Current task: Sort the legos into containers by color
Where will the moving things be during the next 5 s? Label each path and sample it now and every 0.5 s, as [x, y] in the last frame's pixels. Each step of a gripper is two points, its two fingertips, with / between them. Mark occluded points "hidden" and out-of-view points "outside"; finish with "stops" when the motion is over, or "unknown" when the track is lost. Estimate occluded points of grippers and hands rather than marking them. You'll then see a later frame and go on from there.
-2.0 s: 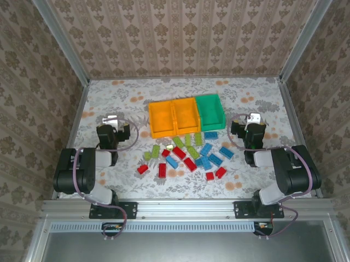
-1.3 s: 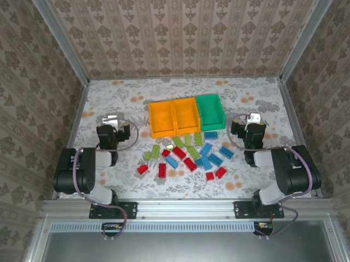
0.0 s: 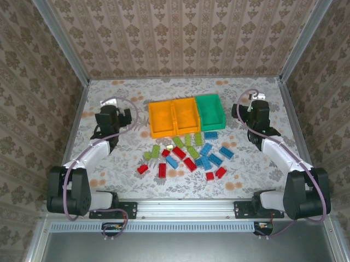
long blue brick: [211, 135] hidden hidden hidden hidden hidden hidden hidden [211, 118] stops
robot's left gripper: [104, 114]/[124, 111] [118, 122]/[138, 121] [120, 122]/[140, 121] [121, 123]/[140, 122] [123, 123]/[142, 122] [136, 125]/[155, 128] [144, 125]/[163, 129] [147, 126]/[166, 130] [150, 124]/[168, 129] stops
robot's right gripper: [237, 106]/[254, 109] [208, 136]/[225, 136] [204, 140]/[221, 140] [205, 138]/[218, 137] [208, 137]/[219, 137] [208, 120]/[219, 121] [205, 114]/[222, 117] [217, 139]/[235, 143] [220, 150]/[237, 160] [221, 154]/[234, 161] [213, 138]/[224, 142]

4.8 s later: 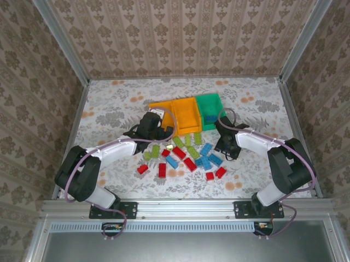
long blue brick: [206, 149] [206, 149] [206, 149] [206, 149] [206, 149] [208, 147] [211, 144] hidden hidden [211, 111] [211, 111]
robot's right gripper: [220, 150]/[231, 155] [208, 117]/[218, 120] [204, 110]/[220, 115] [203, 134]/[221, 136] [200, 148]/[215, 153] [205, 150]/[214, 153] [208, 136]/[214, 138] [209, 107]/[216, 110] [205, 106]/[219, 110] [208, 143]/[222, 138] [209, 160]/[220, 151]

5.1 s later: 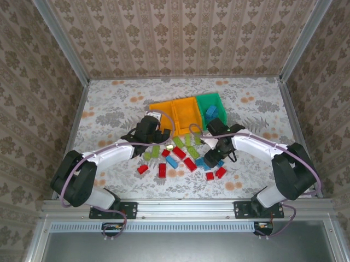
long blue brick: [217, 160] [217, 160] [217, 158] [218, 156] [219, 156] [219, 155] [215, 144] hidden hidden hidden hidden
long blue brick: [206, 163] [207, 163] [207, 155] [208, 147] [208, 144] stops
robot's left gripper: [147, 127]/[165, 131] [147, 127]/[165, 131] [147, 127]/[165, 131] [146, 128]/[165, 132] [146, 129]/[164, 133] [146, 129]/[164, 133] [145, 129]/[163, 133] [145, 129]/[164, 133] [149, 134]/[166, 138] [156, 143]/[171, 146] [163, 148]/[175, 148]
robot's right gripper: [209, 163]/[220, 154] [213, 166]/[220, 158] [214, 159]/[220, 153] [212, 148]/[223, 142] [211, 156]/[225, 151] [215, 160]/[223, 157] [213, 145]/[219, 144] [210, 117]/[215, 117] [208, 110]/[219, 111] [210, 114]/[224, 117] [210, 116]/[225, 119]

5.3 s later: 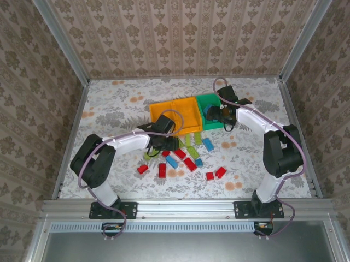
long lime green brick: [188, 140] [188, 140] [188, 140] [188, 140] [188, 140] [187, 140] [183, 137] [169, 123] [166, 121] [163, 118] [163, 118]
long lime green brick: [156, 151] [156, 151] [156, 151] [156, 151] [156, 151] [156, 151] [156, 151] [156, 151] [156, 151] [156, 151] [156, 139]
robot's left gripper: [165, 147]/[175, 147] [167, 146]/[172, 146] [163, 136]/[169, 136] [156, 122]/[162, 122] [155, 121]/[166, 120] [141, 120]/[156, 118] [133, 130]/[148, 127] [145, 138]/[158, 139] [150, 145]/[162, 147] [153, 147]/[162, 148] [155, 147]/[161, 148]
robot's right gripper: [211, 117]/[225, 120] [212, 118]/[227, 120] [211, 121]/[226, 123] [197, 133]/[209, 133] [184, 138]/[195, 137] [182, 140]/[188, 140] [181, 136]/[184, 136] [165, 116]/[168, 117] [163, 113]/[169, 114] [161, 111]/[172, 113] [175, 110]/[187, 112]

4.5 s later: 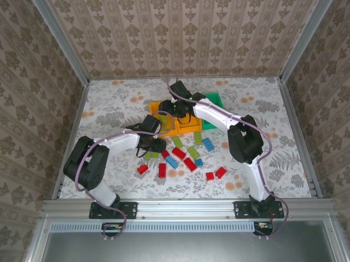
long lime green brick: [156, 151] [156, 139] [156, 128] [156, 116] [158, 117] stops
long lime green brick: [198, 139] [198, 139] [198, 139] [198, 139] [198, 139] [194, 137] [185, 129] [172, 121] [165, 116] stops
robot's left gripper: [153, 147]/[162, 148] [155, 147]/[161, 148] [157, 126]/[163, 126] [154, 112]/[160, 111] [155, 107]/[164, 107] [145, 117]/[157, 116] [136, 135]/[149, 134] [138, 153]/[151, 152] [142, 155]/[153, 154] [148, 154]/[151, 153] [151, 135]/[154, 134]
robot's right gripper: [161, 111]/[172, 113] [175, 110]/[188, 112] [188, 131]/[199, 132] [189, 137]/[199, 136] [192, 137]/[202, 136] [194, 138]/[201, 137] [185, 130]/[190, 130] [163, 114]/[168, 114] [160, 112]/[170, 114] [170, 108]/[184, 109] [195, 124]/[209, 124]

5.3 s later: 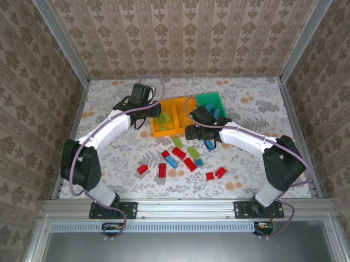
long lime green brick: [177, 142] hidden hidden [178, 142] [173, 130] hidden [167, 123] stops
robot's left gripper: [155, 109]/[158, 109] [156, 108]/[161, 108] [154, 107]/[164, 106] [147, 110]/[158, 108] [135, 118]/[146, 117] [131, 146]/[143, 143] [137, 161]/[150, 161] [137, 169]/[150, 170] [136, 169]/[147, 170] [142, 165]/[147, 165] [160, 128]/[164, 128]
robot's right gripper: [189, 133]/[202, 132] [177, 143]/[190, 140] [174, 145]/[186, 142] [175, 143]/[182, 141] [173, 133]/[178, 133] [163, 114]/[169, 114] [159, 111]/[171, 113] [162, 110]/[174, 112] [172, 113]/[184, 115] [191, 111]/[204, 114] [197, 132]/[210, 133]

